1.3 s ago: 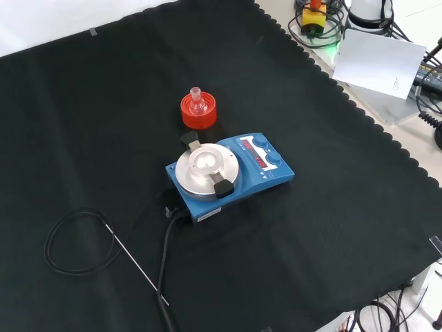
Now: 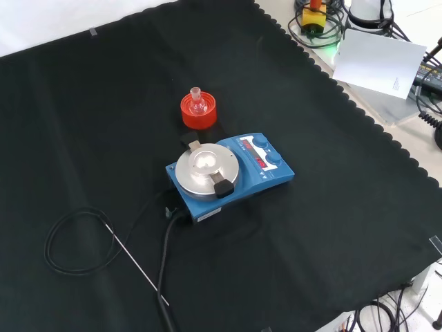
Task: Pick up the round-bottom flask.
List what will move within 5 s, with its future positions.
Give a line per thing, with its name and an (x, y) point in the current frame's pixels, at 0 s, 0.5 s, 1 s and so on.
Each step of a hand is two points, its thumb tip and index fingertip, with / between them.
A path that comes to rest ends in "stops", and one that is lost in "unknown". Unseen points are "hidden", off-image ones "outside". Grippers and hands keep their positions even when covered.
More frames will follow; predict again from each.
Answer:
white five-fingered robot hand: outside outside (218, 50)/(181, 41) (217, 61)/(180, 54) (215, 75)/(180, 70) (211, 89)/(175, 85) (206, 95)/(174, 91) (205, 97)/(177, 93) (205, 98)/(179, 94) stops

